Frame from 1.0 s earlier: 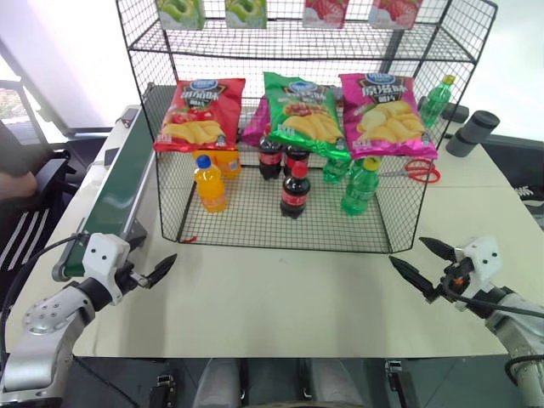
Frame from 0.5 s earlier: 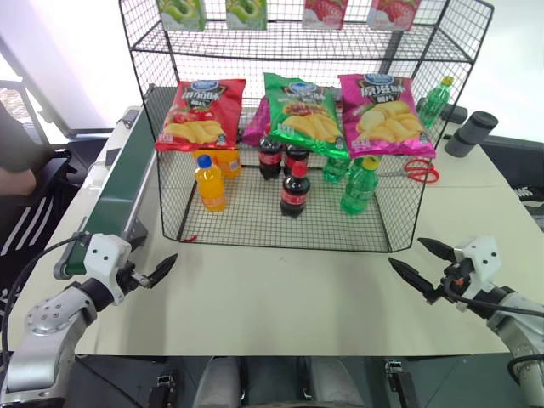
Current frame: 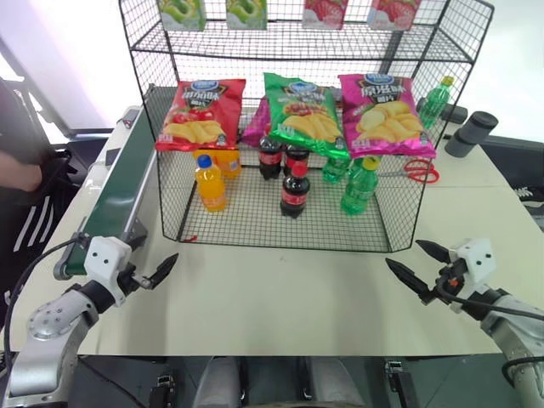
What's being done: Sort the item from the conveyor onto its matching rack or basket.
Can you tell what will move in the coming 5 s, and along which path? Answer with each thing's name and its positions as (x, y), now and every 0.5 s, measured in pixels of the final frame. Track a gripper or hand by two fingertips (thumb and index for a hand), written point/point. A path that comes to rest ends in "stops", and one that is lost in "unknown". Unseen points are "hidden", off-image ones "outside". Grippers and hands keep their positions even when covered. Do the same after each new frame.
cola bottle with red cap: (295, 190) (295, 190) (295, 190) (295, 190) (223, 195) (62, 67) (148, 62) (144, 81) (132, 100) (120, 118) (103, 151)
left gripper: (179, 252)/(145, 237) (184, 252)/(153, 234) (196, 245)/(165, 225) (198, 249)/(167, 229) (197, 243)/(165, 225) (194, 241)/(161, 224) (126, 231)/(81, 231) (118, 224)/(75, 227) (120, 217)/(79, 221) (123, 212)/(82, 216) (123, 211)/(82, 216)
right gripper: (385, 258)/(415, 241) (383, 257)/(414, 240) (377, 257)/(407, 240) (374, 263)/(405, 245) (373, 251)/(406, 230) (366, 246)/(399, 225) (348, 232)/(378, 212) (337, 229)/(366, 211) (332, 232)/(362, 214) (328, 235)/(357, 216) (301, 254)/(324, 226)
human hand: outside outside (279, 174)/(298, 172) (289, 168)/(304, 155) (198, 175)/(219, 147) (25, 27)/(61, 25) (128, 42)/(142, 33) (112, 48)/(151, 37) outside outside outside

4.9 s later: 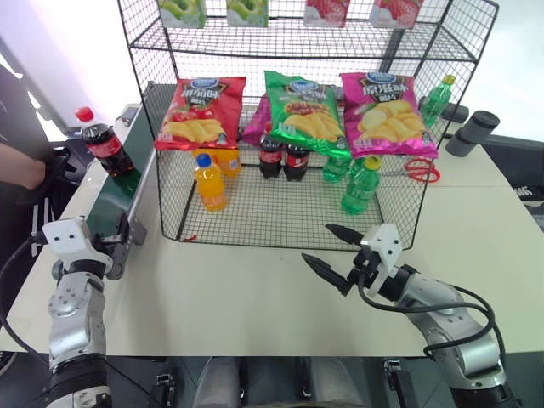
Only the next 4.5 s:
cola bottle with red cap: (106, 145) (88, 177) (69, 214) (88, 197) (184, 216) (278, 240) (279, 236) (303, 210) (299, 197) (297, 196)
left gripper: (125, 212)/(83, 216) (116, 211)/(75, 217) (105, 209)/(68, 214) (130, 203)/(88, 203) (213, 240)/(190, 219) (293, 278)/(290, 240) (299, 276)/(289, 234) (258, 256)/(238, 226) (239, 247)/(214, 222) (241, 245)/(216, 221)
right gripper: (301, 253)/(325, 225) (299, 256)/(322, 228) (297, 259)/(320, 230) (290, 259)/(311, 230) (278, 261)/(297, 228) (269, 265)/(286, 227) (265, 256)/(281, 226) (286, 219)/(308, 202) (287, 203)/(310, 191) (279, 196)/(311, 188)

